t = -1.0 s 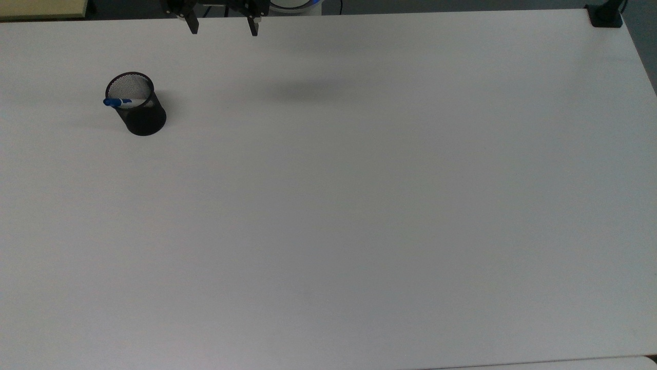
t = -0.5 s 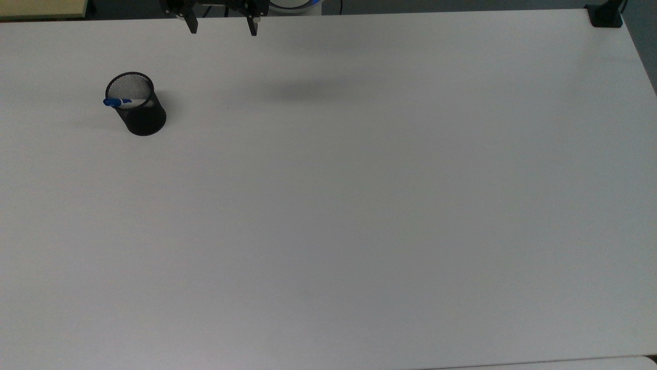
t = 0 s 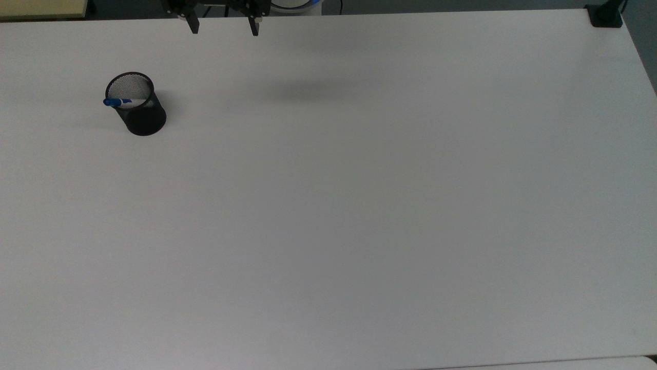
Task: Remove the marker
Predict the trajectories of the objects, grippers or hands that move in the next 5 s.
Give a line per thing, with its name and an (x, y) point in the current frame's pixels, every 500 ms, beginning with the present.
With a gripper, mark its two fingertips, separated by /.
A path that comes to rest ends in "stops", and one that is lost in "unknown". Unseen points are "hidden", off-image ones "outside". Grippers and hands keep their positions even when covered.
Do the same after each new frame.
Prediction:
blue and white marker: (128, 104) (128, 104) (128, 104) (128, 104) (128, 104) (128, 104) (129, 104) (130, 105) (129, 104) (124, 98) (119, 75)
gripper: (199, 30)/(254, 32) (188, 28)/(244, 32) (149, 35)/(203, 43) (126, 56)/(177, 62) (121, 87)/(165, 94) (101, 96)/(139, 102) (99, 98)/(132, 103) (105, 108)/(131, 112) (110, 108)/(121, 110) (104, 103)/(114, 105) (91, 78)/(102, 80)

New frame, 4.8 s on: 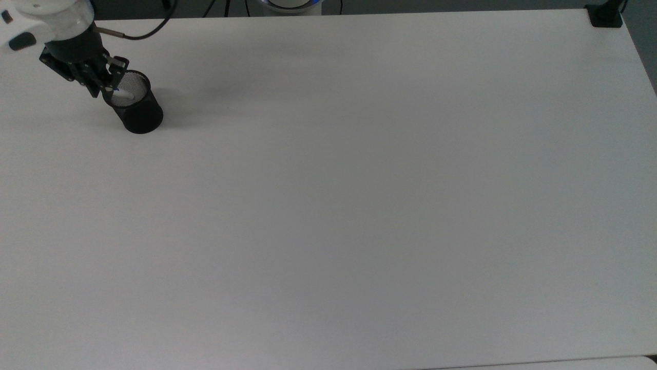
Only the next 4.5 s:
blue and white marker: (120, 91) (117, 58) (202, 58) (264, 71) (285, 97) (291, 117) (295, 133) stops
gripper: (98, 95)/(109, 97) (95, 56)/(106, 57) (189, 61)/(200, 61) (255, 77)/(265, 76) (280, 106)/(290, 105) (289, 120)/(299, 119) (281, 122)/(306, 121) (265, 111)/(302, 113) (216, 28)/(271, 32) (202, 17)/(256, 21)

